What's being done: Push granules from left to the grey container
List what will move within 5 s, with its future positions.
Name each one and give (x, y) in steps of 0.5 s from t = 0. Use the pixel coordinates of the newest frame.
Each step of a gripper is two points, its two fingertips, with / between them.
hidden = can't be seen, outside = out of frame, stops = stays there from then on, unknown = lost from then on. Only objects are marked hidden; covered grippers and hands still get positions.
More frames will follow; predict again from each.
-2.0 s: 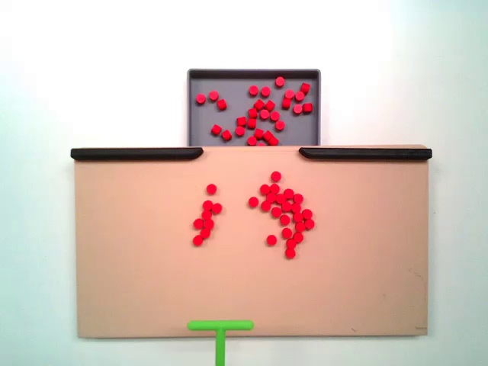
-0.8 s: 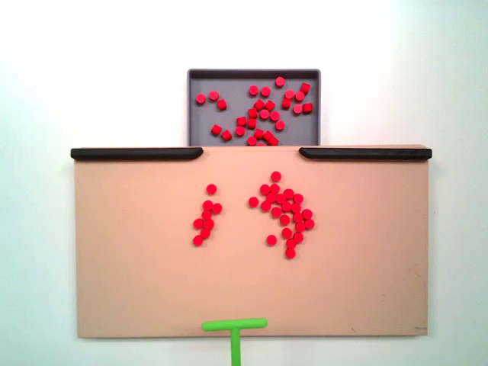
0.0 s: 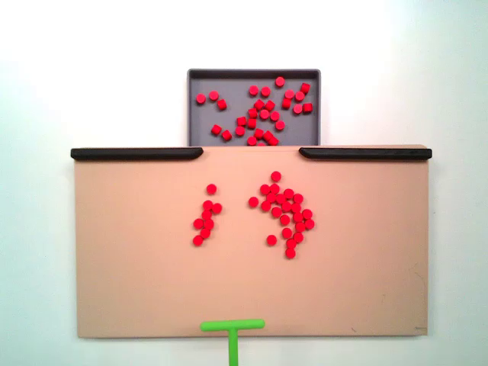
green T-shaped pusher: (233, 342) (234, 342) (230, 342) (199, 337) (168, 332) (136, 291) (142, 266) (147, 240) (153, 230) (156, 222) (164, 217)
robot gripper: outside outside outside outside (114, 345)/(124, 359) (95, 297)/(101, 313) (102, 266)/(105, 282) (108, 235)/(110, 251) (116, 223)/(117, 240) (120, 215)/(121, 232) (127, 211)/(129, 228)

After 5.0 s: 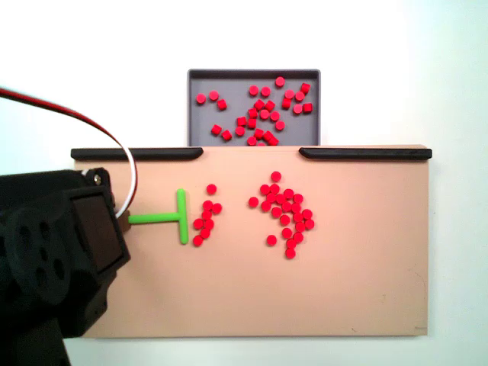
green T-shaped pusher: (164, 217) (172, 214) (183, 207) (194, 200) (201, 193) (202, 189) (209, 185) (220, 178) (230, 168) (229, 160) (246, 155)
red cylindrical granule: (211, 189) (211, 189) (216, 188) (221, 186) (226, 184) (228, 182) (235, 179) (246, 173) (258, 165) (263, 155) (270, 130)
red cylindrical granule: (208, 205) (208, 205) (215, 202) (223, 198) (229, 195) (232, 192) (239, 188) (251, 181) (264, 173) stops
red cylindrical granule: (217, 208) (217, 208) (224, 205) (231, 202) (238, 199) (241, 197) (243, 197) (255, 192) (258, 193) (258, 193) hidden
red cylindrical granule: (207, 215) (207, 215) (216, 212) (224, 208) (233, 206) (237, 205) (242, 207) (242, 207) (242, 207) hidden hidden
red cylindrical granule: (198, 224) (200, 223) (212, 225) (223, 227) (228, 227) (228, 227) (228, 227) (228, 227) hidden hidden hidden
red cylindrical granule: (209, 224) (210, 224) (218, 221) (227, 218) (233, 217) (233, 217) (233, 217) (233, 217) hidden hidden hidden
red cylindrical granule: (205, 233) (205, 233) (210, 234) (214, 235) (216, 235) (216, 235) (216, 235) hidden hidden hidden hidden
robot gripper: (127, 211)/(129, 228) (136, 209)/(137, 226) (147, 204)/(149, 221) (157, 199)/(161, 216) (165, 196)/(169, 212) (167, 194)/(173, 210) (175, 191)/(181, 207) (186, 187)/(194, 202) (197, 178)/(207, 193) (201, 178)/(214, 189) (221, 177)/(236, 187)

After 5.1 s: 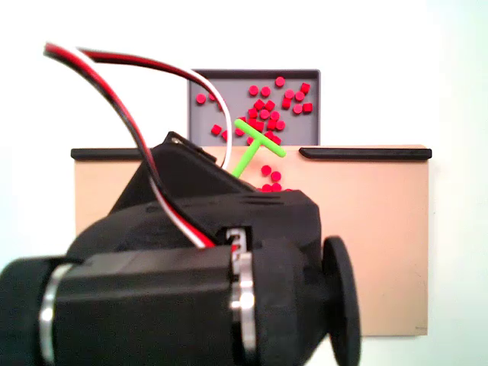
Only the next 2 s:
green T-shaped pusher: (249, 154) (236, 259) (228, 332) (227, 342) (226, 342)
robot gripper: (225, 177)/(240, 187) (213, 299)/(233, 305) outside outside outside

